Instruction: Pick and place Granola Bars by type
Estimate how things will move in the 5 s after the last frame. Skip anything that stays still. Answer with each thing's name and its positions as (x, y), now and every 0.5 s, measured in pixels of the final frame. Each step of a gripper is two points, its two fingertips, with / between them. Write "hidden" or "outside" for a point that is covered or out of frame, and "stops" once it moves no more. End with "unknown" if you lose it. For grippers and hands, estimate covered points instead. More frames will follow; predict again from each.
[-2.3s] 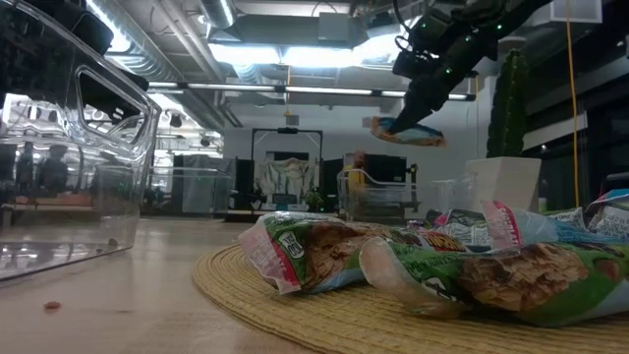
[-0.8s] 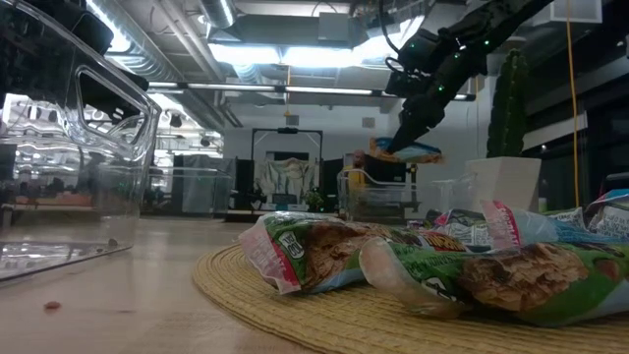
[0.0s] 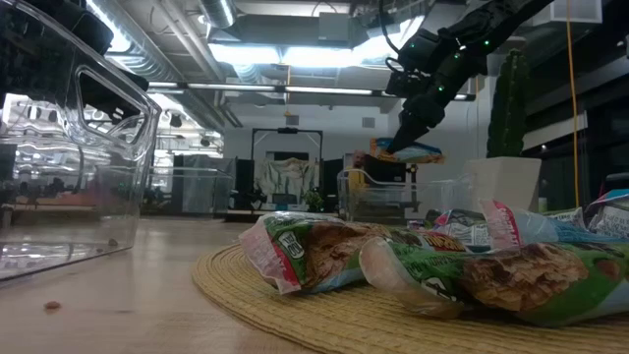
blue and orange granola bar: (406, 151) (406, 151) (404, 150) (403, 149) (404, 166) (391, 200) (381, 215) stops
robot's right gripper: (389, 152)/(389, 152) (389, 152)/(389, 152) (387, 150)/(387, 150) (386, 149)/(386, 149) (388, 164)/(388, 164) (387, 182)/(388, 182) (380, 164)/(382, 163) (357, 106)/(352, 107) (389, 51)/(362, 57) (421, 72)/(385, 76) (423, 74)/(387, 78)

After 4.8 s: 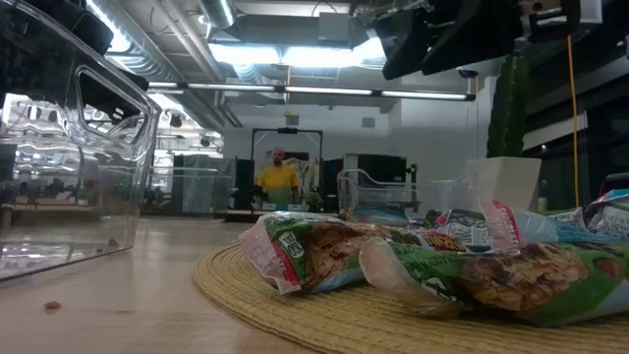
robot's right gripper: (423, 72)/(387, 77) (427, 76)/(387, 74) (421, 86)/(381, 81) (413, 79)/(374, 75) (410, 76)/(372, 71) (410, 75)/(371, 71) (458, 65)/(405, 63) (445, 175)/(388, 162) (452, 228)/(410, 216) (439, 233)/(414, 226) (427, 228)/(425, 227)

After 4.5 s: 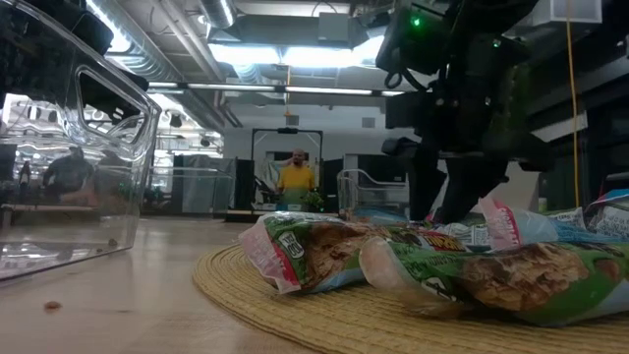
green and red granola bar: (456, 221) (453, 217) (450, 213) (472, 124) (494, 35) (499, 31) (504, 28) (501, 28) (485, 34) (460, 23) (434, 7)
robot's left gripper: (143, 87)/(142, 86) (143, 87)/(142, 87) (143, 87)/(142, 87) (143, 87)/(142, 87) (143, 87)/(142, 87) (144, 87)/(143, 87) (155, 82)/(155, 82) (163, 83)/(163, 82) (165, 105)/(165, 103) (193, 27)/(189, 21) (301, 27)/(296, 20)
robot's right gripper: (439, 233)/(414, 226) (427, 228)/(425, 227) (420, 219)/(419, 219) (414, 155)/(413, 155) outside outside outside outside outside outside outside

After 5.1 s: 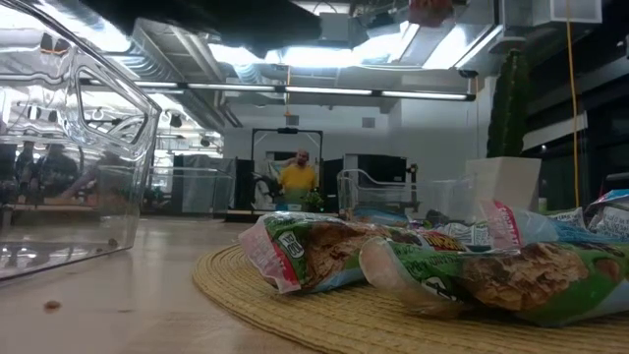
green and red granola bar: (429, 4) (432, 3) (435, 1) (436, 0) (428, 0) hidden hidden hidden (179, 147) (180, 168) (182, 205)
robot's left gripper: (320, 33)/(318, 27) (364, 15)/(366, 1) outside outside outside outside (275, 1)/(275, 1) (208, 70)/(208, 71) (172, 129)/(172, 130) (165, 162)/(166, 164) (159, 150)/(165, 161)
robot's right gripper: outside outside outside outside outside outside outside (418, 49)/(403, 49) (416, 56)/(402, 54) stops

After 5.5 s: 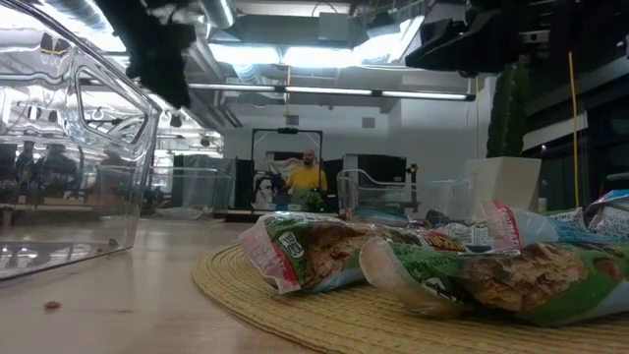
green and white granola bar: (506, 230) (506, 230) (506, 230) (506, 230) (506, 230) (501, 229) (482, 138) hidden hidden hidden hidden
robot's left gripper: (178, 105)/(186, 104) (176, 56)/(171, 40) (186, 36)/(169, 20) (197, 48)/(184, 41) (198, 48)/(185, 41) (198, 48)/(185, 41) (198, 48)/(185, 41) (198, 47)/(186, 40) (196, 55)/(183, 48) stops
robot's right gripper: (422, 62)/(407, 62) (450, 63)/(436, 65) (505, 111)/(489, 116) (592, 190)/(571, 194) (618, 225)/(579, 224) (602, 256)/(575, 248) (501, 152)/(498, 150) (432, 68)/(428, 65) outside outside outside

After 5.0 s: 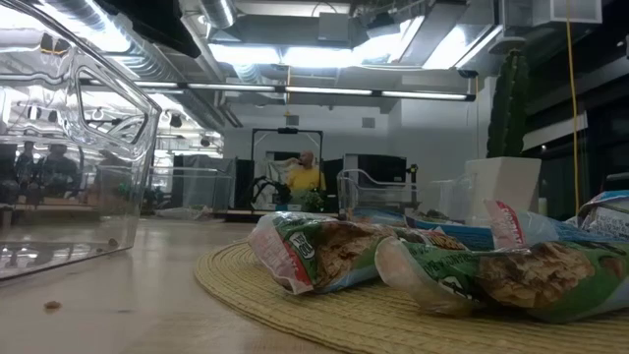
green and white granola bar: hidden hidden hidden hidden hidden hidden hidden (381, 3) (379, 1) hidden (169, 12)
robot's left gripper: (196, 55)/(186, 45) (196, 55)/(186, 45) (195, 57)/(187, 45) (208, 45)/(199, 32) outside outside outside outside outside outside outside

